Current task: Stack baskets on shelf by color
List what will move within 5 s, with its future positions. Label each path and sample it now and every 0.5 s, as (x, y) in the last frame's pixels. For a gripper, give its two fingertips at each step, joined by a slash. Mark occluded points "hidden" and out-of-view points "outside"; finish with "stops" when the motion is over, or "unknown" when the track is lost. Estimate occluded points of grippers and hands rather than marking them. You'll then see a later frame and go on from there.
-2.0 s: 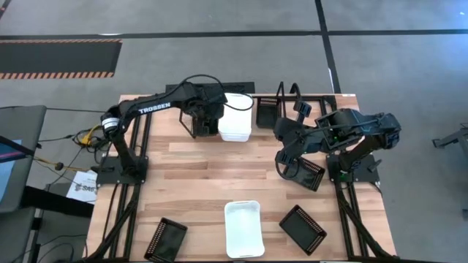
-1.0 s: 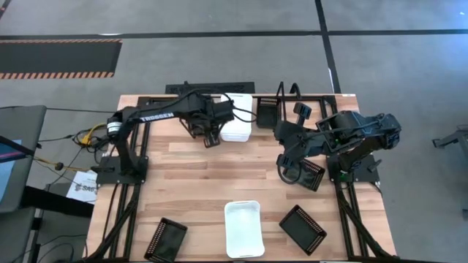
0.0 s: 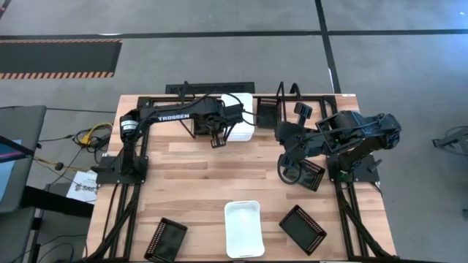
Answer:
robot's left gripper: (216, 126)/(216, 126) (213, 127)/(213, 127) (214, 128)/(214, 128) (214, 125)/(214, 128) (212, 121)/(213, 127) (216, 140)/(216, 146) (208, 151)/(208, 151) (209, 144)/(209, 144) (207, 136)/(207, 136) (208, 141)/(208, 141) (205, 131)/(205, 131)

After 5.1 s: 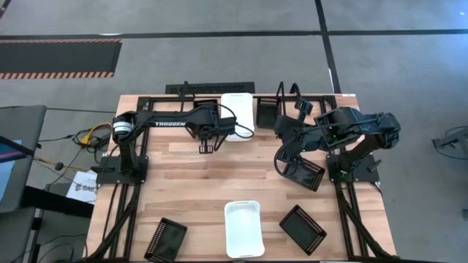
robot's left gripper: (206, 131)/(206, 131) (206, 139)/(206, 139) (188, 125)/(188, 125) (173, 119)/(173, 119) (171, 117)/(171, 117) (171, 117)/(171, 117) (173, 117)/(173, 117) stops
robot's right gripper: (275, 126)/(275, 126) (275, 126)/(275, 125) (278, 126)/(278, 126) (283, 148)/(283, 148) (310, 136)/(310, 136) (312, 159)/(313, 159) (304, 153)/(309, 150) (302, 154)/(309, 148) (304, 165)/(310, 160) (299, 164)/(305, 158) (299, 161)/(305, 155)

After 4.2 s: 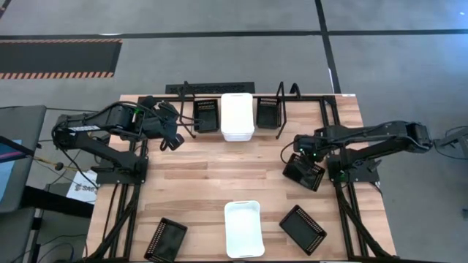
black perforated basket: (304, 172) (304, 172) (304, 172) (304, 172) (295, 172) (270, 145) (263, 111) (265, 115) (265, 113) stops
robot's right gripper: (305, 165)/(311, 160) (299, 162)/(305, 156) (299, 160)/(305, 155) (297, 165)/(302, 159) (294, 163)/(294, 162) (271, 132)/(271, 132) (267, 99)/(267, 99) (272, 105)/(272, 105) (272, 103)/(272, 103) (276, 95)/(276, 95) (270, 104)/(270, 104)

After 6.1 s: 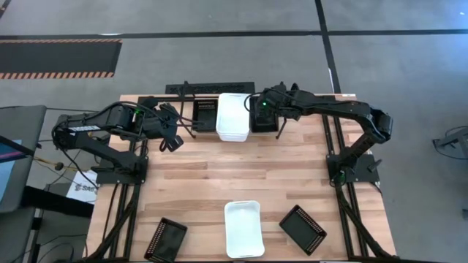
robot's right gripper: (272, 105)/(272, 105) (272, 107)/(272, 107) (272, 107)/(272, 107) (271, 109)/(271, 109) (270, 108)/(273, 108) (267, 107)/(272, 106) (266, 105)/(271, 104) (269, 105)/(274, 104) (285, 153)/(289, 151) (293, 191)/(296, 187) (302, 214)/(305, 210)

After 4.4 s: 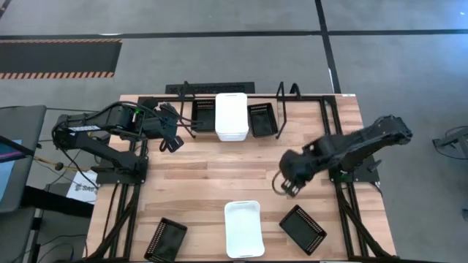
black perforated basket: (303, 229) (303, 229) (303, 229) (306, 224) (306, 224) (306, 223) (307, 221) (307, 221) (307, 222) (304, 224) (292, 200)
robot's right gripper: (292, 184)/(295, 180) (300, 211)/(303, 207) (307, 221)/(311, 217) (305, 221)/(310, 214) (298, 217)/(304, 211) (307, 216)/(314, 210) (308, 219)/(315, 213) (312, 210)/(320, 204) (313, 211)/(321, 206) (309, 217)/(316, 213) (298, 203)/(299, 202)

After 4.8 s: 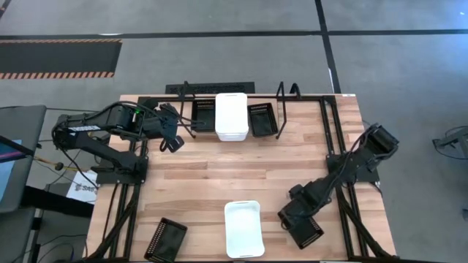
black perforated basket: (301, 225) (279, 163) (261, 113) (261, 110) (263, 113) (263, 116) stops
robot's right gripper: (307, 214)/(307, 214) (285, 160)/(285, 160) (268, 102)/(268, 102) (271, 98)/(271, 98) (271, 108)/(271, 108) (269, 108)/(270, 108) (270, 113)/(270, 113) (269, 110)/(272, 109) (266, 100)/(269, 99) (266, 98)/(267, 98) (261, 105)/(261, 105)

